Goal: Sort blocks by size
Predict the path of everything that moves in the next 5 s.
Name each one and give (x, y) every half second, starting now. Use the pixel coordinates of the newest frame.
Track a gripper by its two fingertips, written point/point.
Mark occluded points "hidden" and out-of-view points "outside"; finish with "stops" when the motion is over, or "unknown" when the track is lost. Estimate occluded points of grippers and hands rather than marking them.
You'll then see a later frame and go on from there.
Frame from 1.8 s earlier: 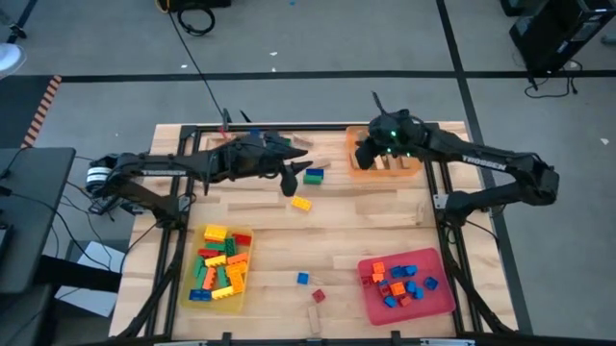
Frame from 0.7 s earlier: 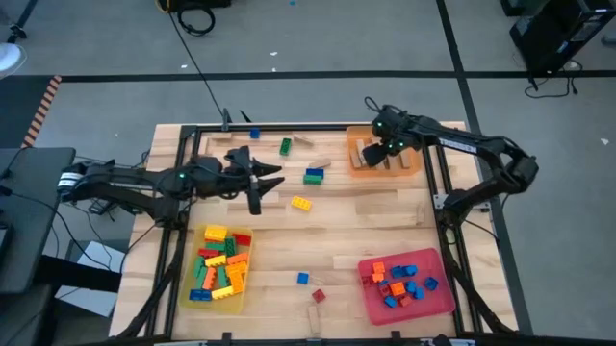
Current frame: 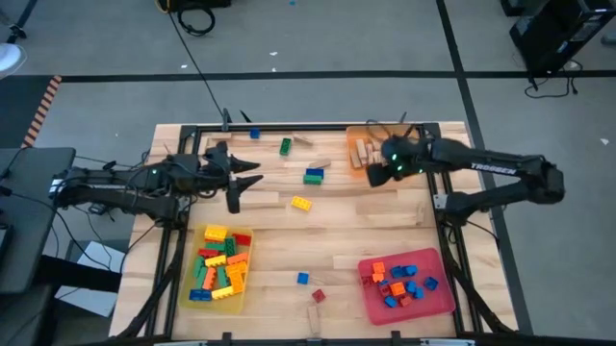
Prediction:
robot's left gripper: (261, 166)/(263, 176) (257, 166)/(260, 177) (256, 170)/(259, 180) (255, 173)/(258, 184) (255, 176)/(257, 187) stops
robot's right gripper: (374, 176)/(383, 173) (338, 190)/(345, 185) (311, 222)/(312, 210) (308, 260)/(305, 248) (314, 281)/(308, 263) (306, 291)/(299, 271) (305, 289)/(301, 277) (307, 283)/(306, 279) (309, 283)/(306, 271) (320, 285)/(313, 271) (325, 282)/(318, 269)

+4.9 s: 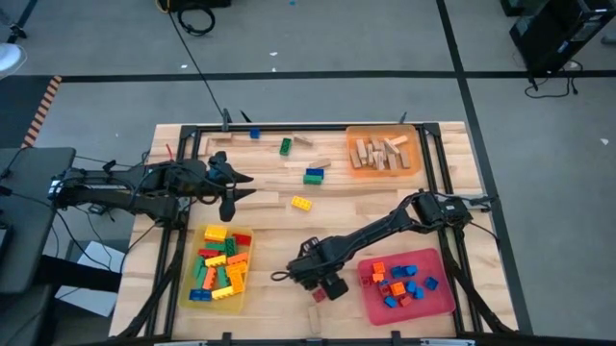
robot's right gripper: (324, 282)/(316, 268) (322, 279)/(317, 270) (331, 249)/(331, 239) (367, 269)/(374, 262) (370, 279)/(379, 274) (364, 281)/(383, 271) (373, 268)/(390, 263) (393, 223)/(410, 220) (403, 213)/(418, 206) (406, 222)/(419, 209) (412, 222)/(424, 203)

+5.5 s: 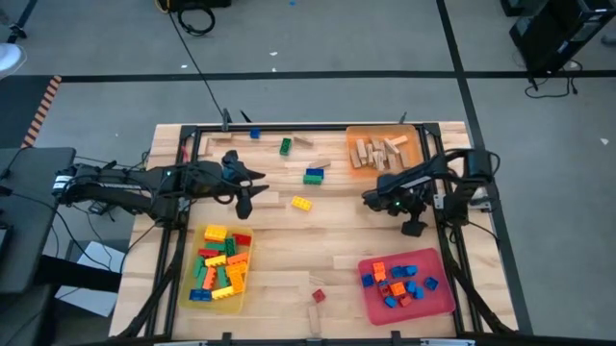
plain wooden block: hidden (406, 208) (405, 206) (405, 206) (399, 201) (387, 173) (388, 153) stops
robot's right gripper: (428, 227)/(433, 207) (401, 224)/(407, 207) (386, 215)/(396, 200) (377, 212)/(393, 207) (378, 217)/(384, 215) (353, 180)/(356, 179) (374, 142)/(377, 141) (388, 156)/(393, 155) (382, 158)/(396, 156) (387, 151)/(400, 150) (377, 171)/(389, 170)

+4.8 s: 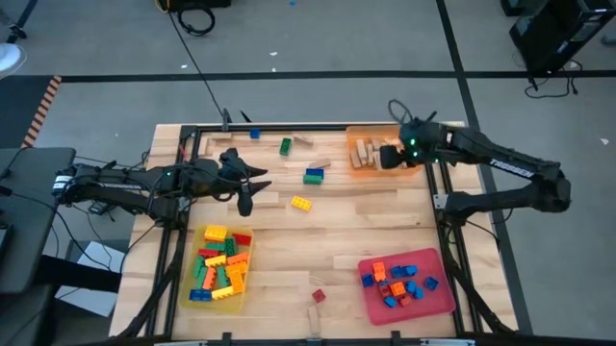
large yellow brick: (301, 203) (301, 203) (301, 203) (301, 203) (301, 203) (301, 203) (301, 203) (301, 203) (303, 203) (300, 201) (290, 198)
robot's left gripper: (268, 172)/(271, 182) (268, 177)/(273, 191) (284, 181)/(289, 195) (302, 192)/(300, 207) (308, 196)/(305, 210) (302, 195)/(299, 209) (302, 192)/(301, 206) (303, 195)/(302, 209) (300, 199)/(301, 207) (304, 199)/(306, 207) (266, 197)/(271, 205)
robot's right gripper: (383, 158)/(396, 157) (371, 192)/(383, 187) (366, 220)/(378, 211) (369, 229)/(380, 218) (376, 241)/(386, 231) (379, 242)/(390, 231) (379, 242)/(389, 231) (378, 242)/(389, 232) (377, 243)/(388, 233) (376, 242)/(387, 231) (375, 238)/(385, 227)

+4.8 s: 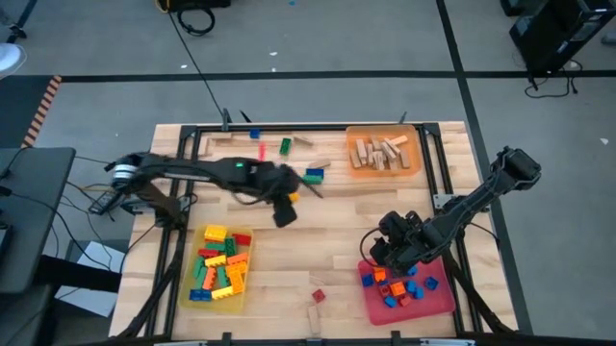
large yellow brick: (290, 198) hidden (222, 237) (220, 239) hidden hidden hidden (216, 259) stops
robot's left gripper: (289, 195)/(292, 204) (237, 213)/(243, 220) (219, 238)/(225, 245) (213, 245)/(222, 254) (214, 245)/(223, 254) (225, 240)/(229, 253) (220, 214)/(221, 229) (216, 217)/(217, 231) stops
robot's right gripper: (376, 240)/(386, 230) (372, 233)/(382, 222) (353, 228)/(361, 215) (343, 226)/(351, 213) (343, 223)/(351, 210) (326, 229)/(329, 214) (313, 248)/(314, 226) (324, 294)/(317, 271) (323, 307)/(315, 288) (322, 304)/(318, 293) (329, 277)/(330, 266)

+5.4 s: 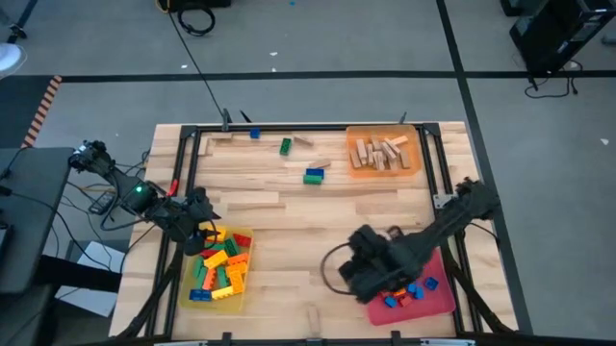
robot's left gripper: (221, 219)/(221, 233) (224, 221)/(224, 236) (225, 221)/(224, 236) (225, 222)/(225, 236) (225, 222)/(225, 236) (226, 217)/(226, 231) (228, 204)/(231, 217) (229, 191)/(235, 202) (231, 186)/(238, 196) stops
robot's right gripper: (357, 254)/(365, 247) (384, 271)/(393, 269) (382, 276)/(393, 274) (377, 278)/(400, 275) (368, 281)/(384, 276) (335, 243)/(349, 235) (314, 192)/(324, 181) (318, 172)/(323, 159) (312, 185)/(315, 171) (315, 190)/(317, 177) (313, 196)/(316, 184)

